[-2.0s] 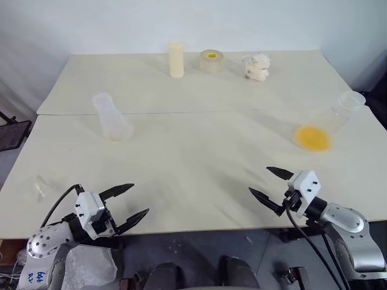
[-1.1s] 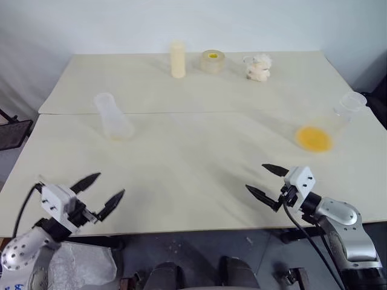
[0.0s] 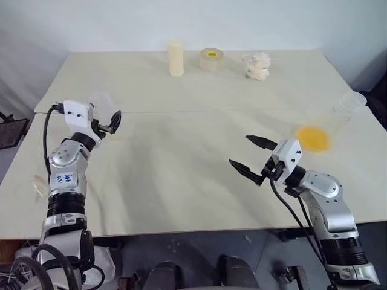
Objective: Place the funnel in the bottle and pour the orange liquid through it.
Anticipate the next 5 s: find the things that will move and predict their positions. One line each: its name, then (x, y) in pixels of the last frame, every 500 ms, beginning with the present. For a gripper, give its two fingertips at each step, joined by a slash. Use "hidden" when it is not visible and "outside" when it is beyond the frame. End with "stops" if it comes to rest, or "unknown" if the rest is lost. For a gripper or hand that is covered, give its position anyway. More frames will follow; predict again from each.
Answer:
frosted plastic conical flask: (112, 118) (135, 114) (176, 127) (204, 146) (200, 146) stops
left gripper: (94, 106)/(120, 110) (126, 95)/(143, 102) (172, 110)/(185, 123) (207, 132)/(217, 150) (203, 126)/(213, 152) (181, 123)/(193, 146) (105, 154)/(126, 167) (30, 184)/(59, 187) (0, 194)/(30, 193) (0, 185)/(29, 184) (0, 180)/(28, 179)
right gripper: (229, 159)/(246, 137) (232, 156)/(248, 132) (239, 160)/(253, 134) (247, 166)/(259, 140) (246, 166)/(260, 138) (246, 163)/(259, 137) (235, 171)/(243, 143) (225, 180)/(227, 149) (222, 185)/(219, 152) stops

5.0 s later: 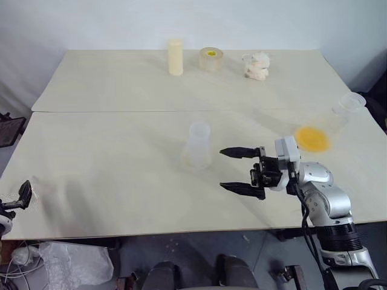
clear funnel: (25, 191) (15, 193) (9, 190) (8, 188) (11, 189) (20, 187) (71, 145) (129, 96) (167, 79) (187, 91) (186, 111)
left gripper: (0, 180)/(28, 179) (0, 189)/(35, 185) (0, 188)/(11, 187) (2, 181)/(5, 179) (11, 190)/(16, 188) (17, 189)/(20, 188) (71, 148)/(74, 149) (128, 102)/(130, 104) (160, 86)/(162, 88) (178, 99)/(179, 102) (174, 113)/(175, 115)
right gripper: (220, 184)/(220, 152) (221, 182)/(222, 151) (220, 179)/(221, 147) (219, 177)/(221, 146) (219, 176)/(221, 145) (219, 175)/(222, 144) (223, 175)/(226, 142) (227, 174)/(233, 142) (233, 175)/(242, 144) (236, 172)/(247, 143) (241, 159)/(255, 131)

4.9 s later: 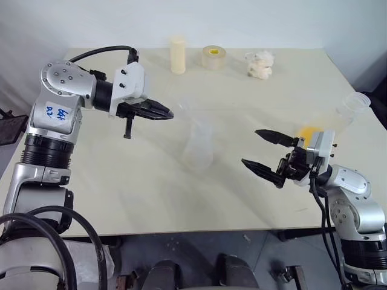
clear funnel: (184, 110) (193, 113) (198, 114) (200, 116) (204, 122) (204, 122) (204, 122) (204, 122) (204, 122) (203, 122) (201, 122)
left gripper: (172, 114)/(174, 116) (182, 111)/(183, 113) (186, 113)/(186, 116) (187, 115)/(186, 118) (204, 98)/(188, 131) (178, 97)/(177, 130) (154, 130)/(159, 155) (152, 138)/(157, 162) (153, 140)/(160, 165) stops
right gripper: (241, 159)/(255, 131) (241, 157)/(255, 129) (240, 158)/(256, 130) (239, 157)/(255, 130) (239, 159)/(255, 133) (256, 157)/(276, 132) (289, 157)/(319, 142) (324, 160)/(362, 154) (330, 135)/(367, 132) (332, 117)/(366, 116) (331, 108)/(362, 107)

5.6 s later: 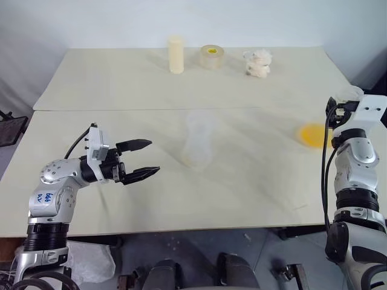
clear plastic carafe: (331, 118) (307, 109) (262, 95) (248, 86) (245, 79) (241, 71) (238, 67) (237, 66) (238, 61) (238, 57) (237, 51)
left gripper: (152, 142)/(160, 168) (154, 136)/(161, 163) (157, 131)/(163, 159) (157, 132)/(162, 159) (158, 130)/(163, 157) (158, 128)/(164, 155) (158, 126)/(164, 154) (158, 126)/(164, 154) (159, 125)/(164, 153) (160, 123)/(165, 150) (160, 122)/(165, 149)
right gripper: (331, 97)/(357, 97) (301, 92)/(328, 85) (242, 93)/(261, 74) (220, 104)/(224, 77) (216, 103)/(217, 76) (212, 102)/(210, 76) (210, 102)/(206, 77) (209, 103)/(204, 79) (210, 99)/(204, 77) (210, 96)/(203, 75) (209, 93)/(201, 73)

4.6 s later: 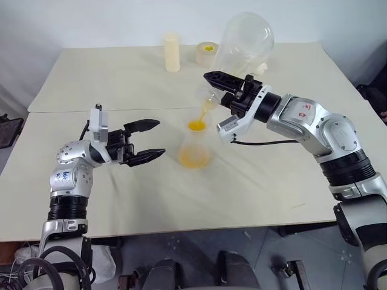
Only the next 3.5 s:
clear plastic carafe: (238, 57) (236, 53) (239, 64) (277, 90) (300, 109) (315, 122) (317, 123) (318, 124)
left gripper: (160, 122)/(166, 150) (160, 122)/(165, 149) (161, 121)/(166, 148) (162, 121)/(167, 148) (162, 122)/(167, 149) (160, 124)/(166, 148) (153, 131)/(161, 152) (149, 139)/(157, 159)
right gripper: (210, 96)/(203, 75) (208, 94)/(201, 74) (213, 94)/(211, 75) (251, 83)/(273, 59) (286, 93)/(319, 82) (299, 105)/(335, 101) (276, 142)/(297, 126) (259, 176)/(269, 152)

